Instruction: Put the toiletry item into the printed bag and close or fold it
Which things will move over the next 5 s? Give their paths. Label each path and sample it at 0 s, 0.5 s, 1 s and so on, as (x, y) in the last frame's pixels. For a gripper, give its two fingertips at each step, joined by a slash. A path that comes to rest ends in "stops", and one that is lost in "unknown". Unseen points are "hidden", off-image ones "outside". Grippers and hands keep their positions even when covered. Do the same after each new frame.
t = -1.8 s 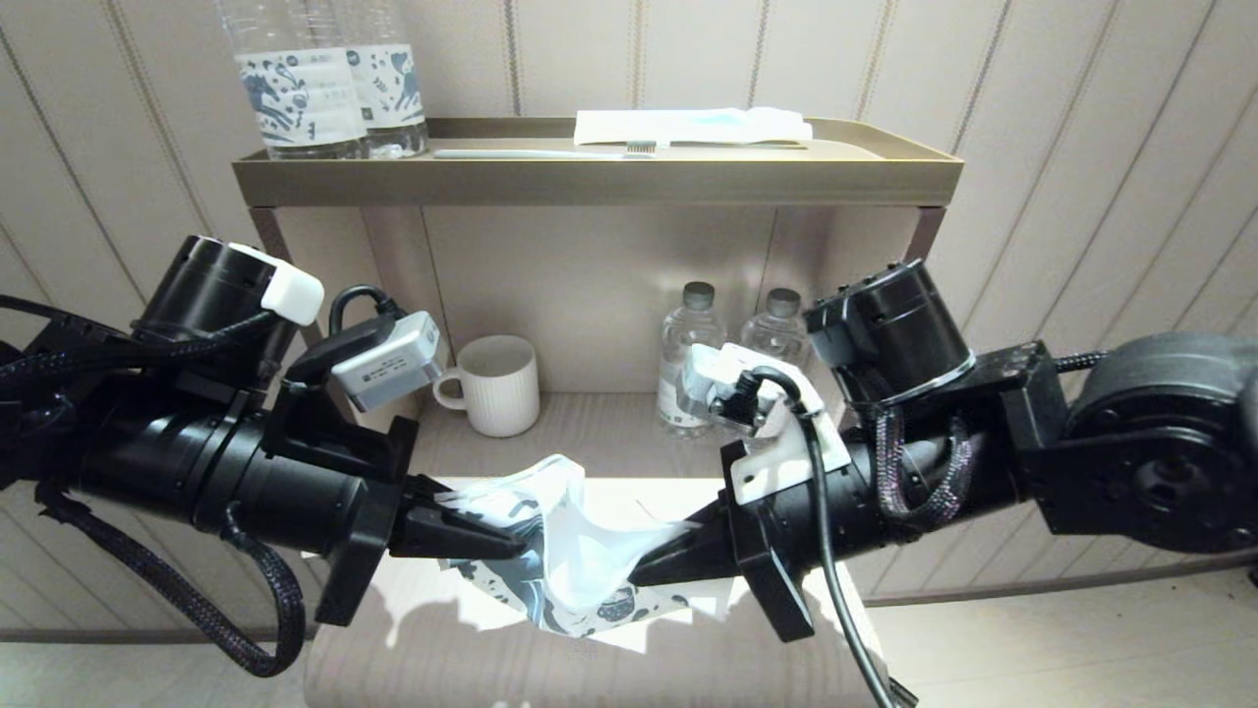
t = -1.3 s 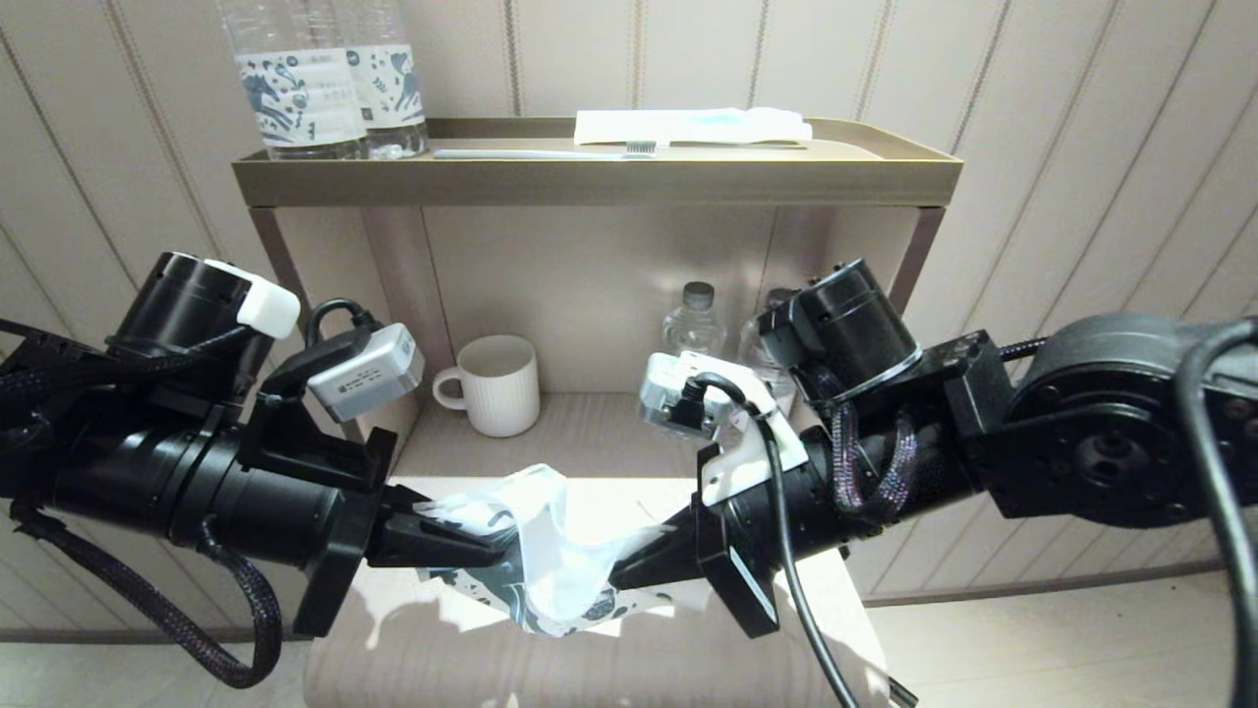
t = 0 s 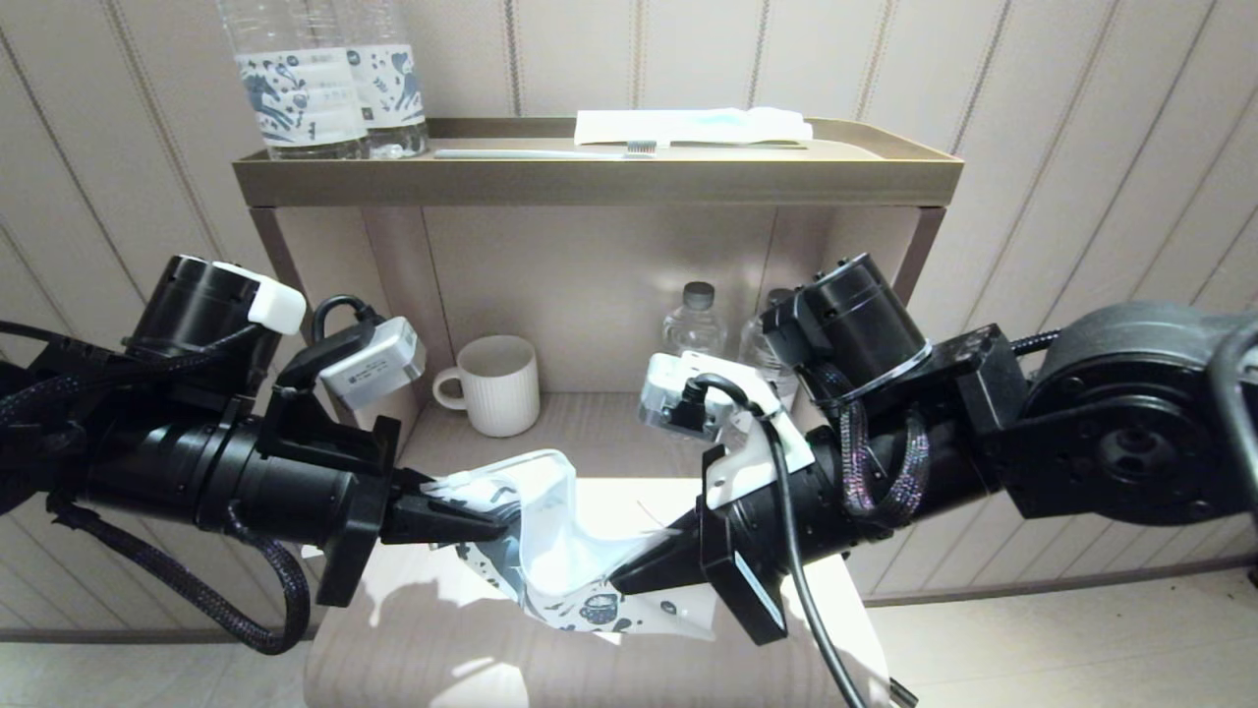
white bag with blue print: (566, 551) (576, 559) (591, 561) (623, 557) (633, 562) (632, 560) (631, 564) (632, 571) (633, 575) stops
robot's left gripper: (505, 531)/(505, 534) (500, 490)/(511, 553) (452, 467)/(469, 548) (314, 475)/(350, 571) (240, 488)/(281, 609) (249, 528)/(263, 663) (281, 532)/(296, 657) (307, 522)/(324, 637) (322, 521)/(343, 630) (315, 509)/(338, 618) (321, 507)/(344, 612)
robot's right gripper: (613, 587)/(615, 582) (616, 589)/(617, 584) (647, 584)/(648, 579) (679, 580)/(680, 575) (689, 587)/(690, 582) (682, 579)/(683, 574) (682, 586)/(682, 582) (685, 591)/(685, 587) (685, 595)/(686, 591) stops

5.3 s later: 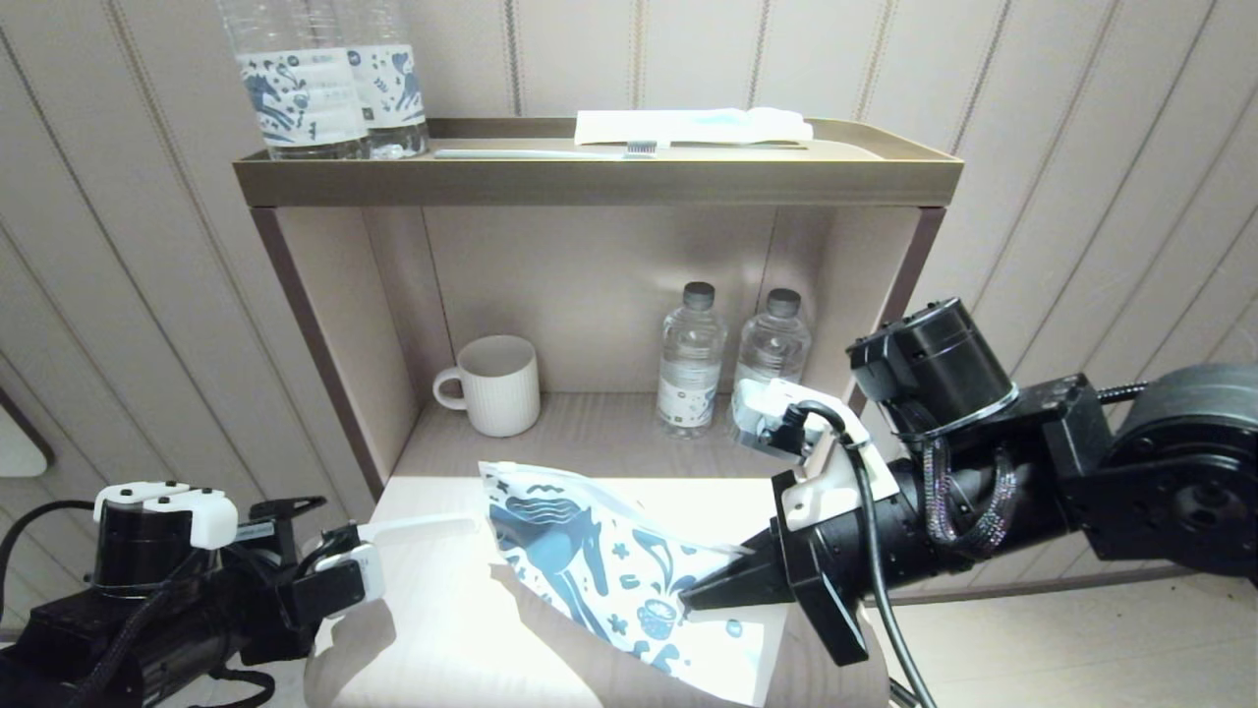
white bag with blue print: (629, 582) (628, 583) (627, 584) (629, 580) (631, 582) (618, 585) (604, 588) (593, 585) (588, 560) (583, 536) (582, 526)
white comb: (391, 533) (381, 541) (371, 549) (370, 497) (350, 446) (372, 387) (393, 328) (417, 282) (450, 285) (482, 289) (501, 301)
robot's left gripper: (326, 508)/(347, 609) (335, 543)/(341, 570) (342, 549)/(343, 551) (339, 495)/(340, 497) (323, 465)/(324, 467) (341, 473)/(342, 475) (378, 411)/(379, 413) (441, 368)/(443, 369) (469, 355)/(470, 357) (506, 364)/(508, 366) (521, 400)/(522, 402)
robot's right gripper: (683, 602)/(684, 597) (682, 602)/(683, 598) (681, 602)/(682, 598) (682, 602)/(682, 598) (683, 603)/(684, 598) (684, 609)/(685, 604) (676, 626)/(677, 621) (639, 604)/(641, 598) (643, 543)/(645, 539) (639, 547)/(641, 541) (633, 559)/(635, 554)

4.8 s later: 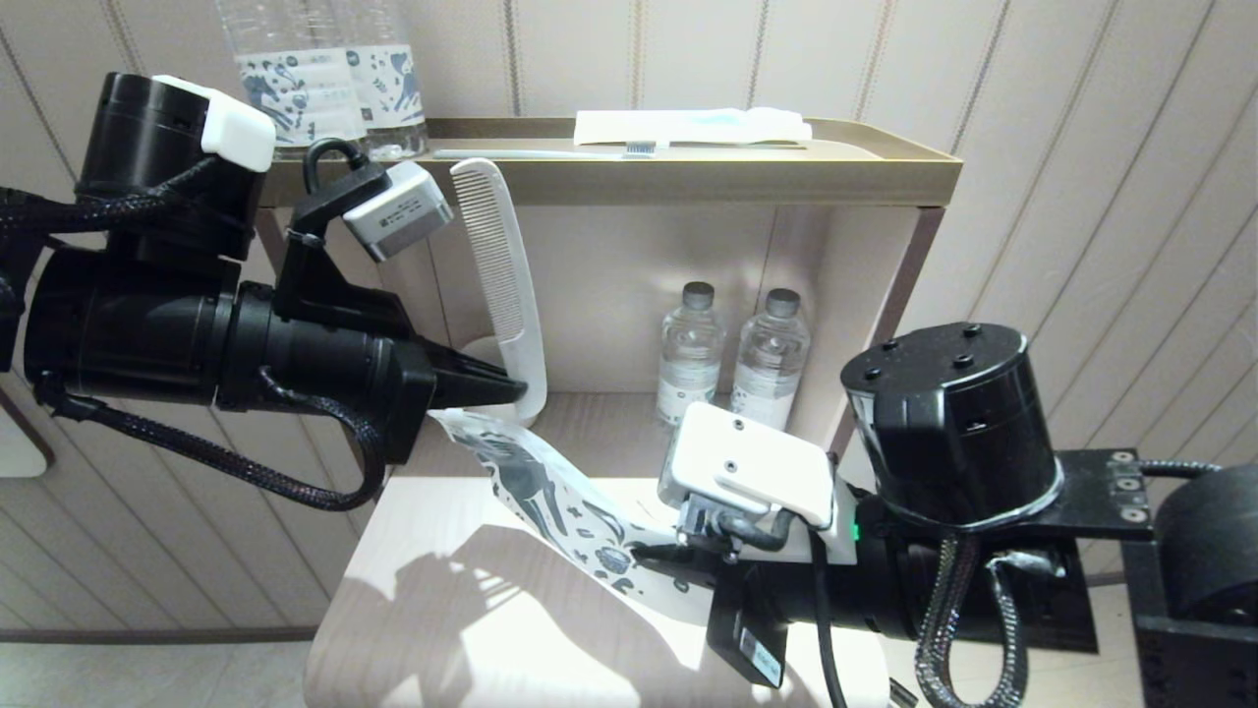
white bag with blue print: (580, 521) (585, 532) (591, 543) (587, 550) (577, 553) (571, 544) (573, 550) (568, 561) (566, 569) (565, 572) (559, 582)
white comb: (501, 291) (501, 316) (501, 341) (513, 358) (517, 383) (518, 406) (519, 421) (504, 425) (492, 448) (489, 454) hidden
robot's left gripper: (521, 391)/(522, 393) (519, 399)/(520, 401) (521, 445)/(522, 447) (537, 448)/(538, 450) (532, 479)/(533, 482) (528, 501)/(529, 503) (522, 500)/(523, 503) (496, 493)/(497, 495) (471, 515)/(471, 517) (463, 509)/(463, 511) (464, 487)/(468, 527)
robot's right gripper: (635, 556)/(637, 550) (630, 562)/(632, 557) (625, 565)/(626, 560) (619, 574)/(620, 569) (610, 569)/(612, 563) (602, 569)/(604, 563) (604, 579)/(606, 573) (605, 590)/(607, 584) (602, 591)/(604, 585) stops

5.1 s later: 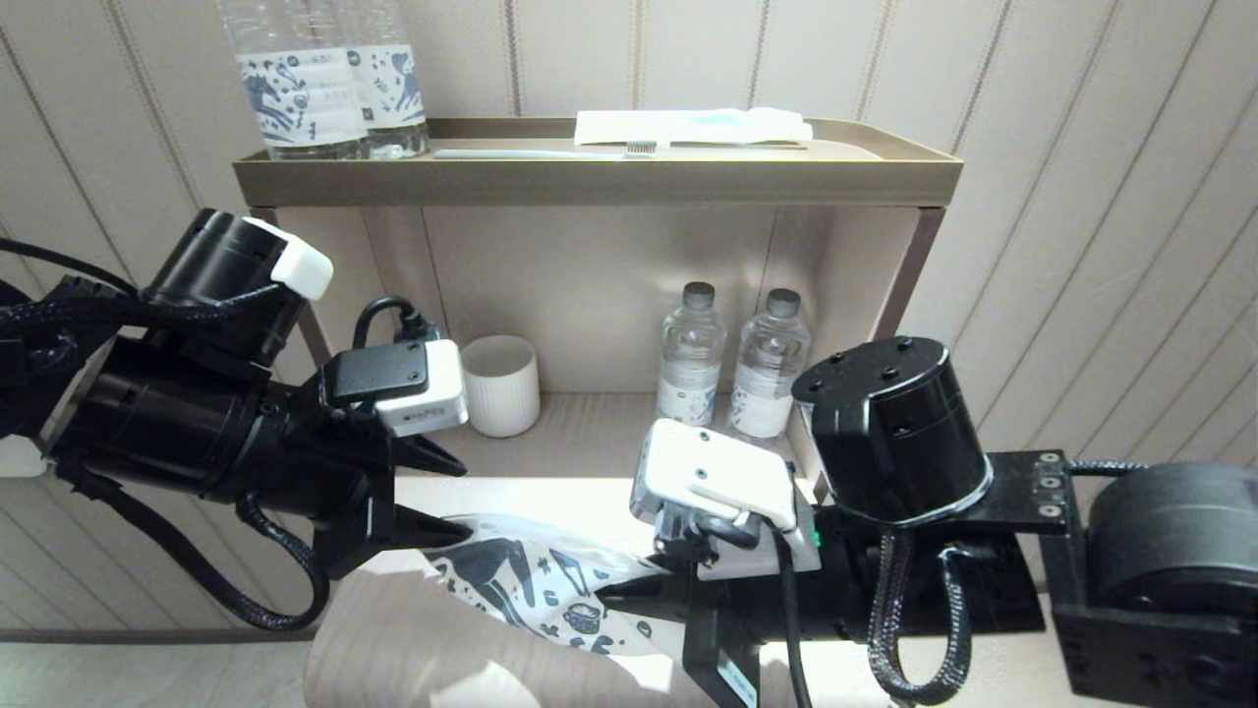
white bag with blue print: (556, 586) (551, 584) (573, 567) (583, 570) (567, 607) (546, 592) (517, 606) (498, 594) (492, 606) (480, 612) (472, 619)
robot's left gripper: (463, 477)/(469, 539) (458, 443)/(472, 541) (435, 404)/(477, 472) (361, 437)/(376, 527) (378, 433)/(358, 557) (407, 452)/(380, 571) (394, 470)/(311, 639) (409, 500)/(323, 682) (411, 493)/(334, 663) (412, 481)/(346, 636) (415, 485)/(349, 639)
robot's right gripper: (598, 598)/(600, 592) (600, 595)/(601, 589) (630, 585)/(632, 579) (642, 615)/(643, 609) (641, 639)/(642, 632) (602, 631)/(602, 624) (585, 659)/(586, 650) (553, 658)/(554, 649) (559, 676)/(560, 667) (575, 696)/(575, 686) outside/(550, 705)

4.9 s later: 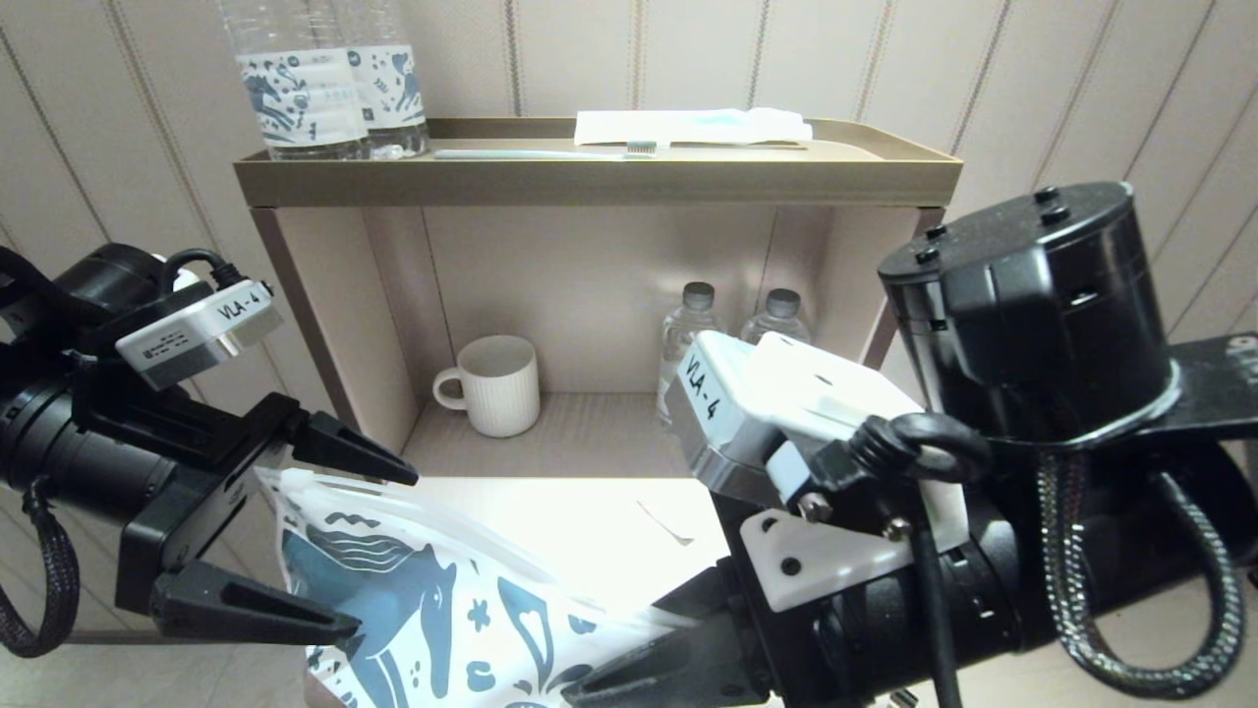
white bag with blue print: (472, 618) (472, 623) (491, 614) (499, 621) (503, 612) (506, 609) (506, 591) (478, 522) (454, 494) (449, 471) (447, 465)
robot's left gripper: (414, 485)/(348, 639) (415, 485)/(350, 638) (404, 524)/(374, 594) (387, 579)/(385, 582) (386, 556)/(384, 560) (384, 560)/(383, 563) (387, 547)/(386, 550) (367, 483)/(366, 486) (360, 460)/(360, 463) (349, 439)/(349, 441) (349, 434)/(349, 437)
robot's right gripper: (558, 706)/(559, 696) outside/(544, 706) outside/(534, 699) (532, 699)/(533, 689) (573, 641)/(574, 634) (556, 695)/(580, 582) outside/(605, 579) outside/(733, 588) outside/(731, 564) (659, 633)/(706, 531) (653, 593)/(704, 512)

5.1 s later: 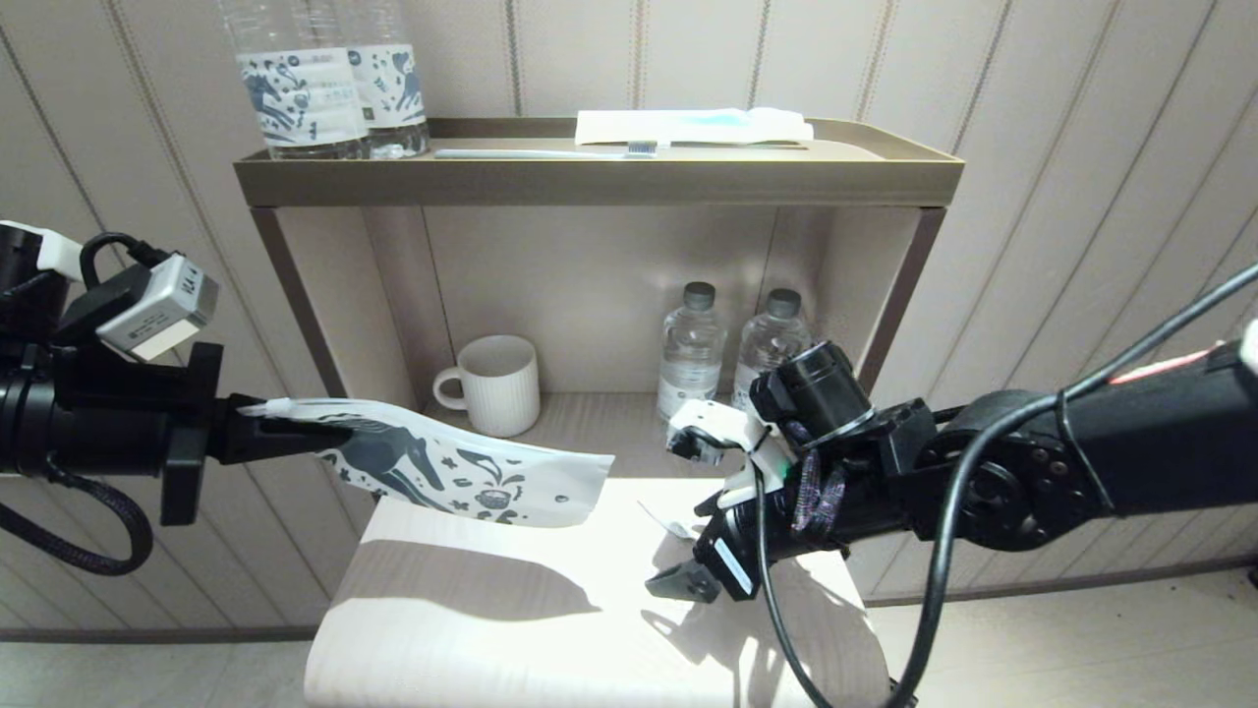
white bag with blue print: (446, 464) (448, 468) (450, 473) (451, 479) (458, 484) (475, 458) (495, 466) (499, 475) (503, 479) (512, 486) (513, 490)
small white toiletry tube: (666, 517) (666, 517) (665, 517) (660, 516) (677, 491) (650, 455) (594, 478) (588, 502) (574, 495) hidden hidden
robot's left gripper: (349, 435)/(349, 437) (350, 439)/(350, 441) (350, 441)/(350, 443) (356, 446)/(356, 448) (373, 448)/(373, 450) (395, 422)/(396, 424) (421, 429)/(421, 431) (438, 446)/(439, 448) (441, 452)/(442, 454) (454, 463)/(454, 465) (453, 461)/(454, 463)
robot's right gripper: (650, 587)/(701, 510) (645, 568)/(696, 499) (655, 545)/(689, 504) (672, 532)/(675, 529) (706, 505)/(708, 502) (680, 469)/(683, 465) (617, 499)/(620, 495) (600, 515)/(603, 511) (590, 519)/(593, 515) (548, 500)/(551, 496) (524, 515)/(536, 503)

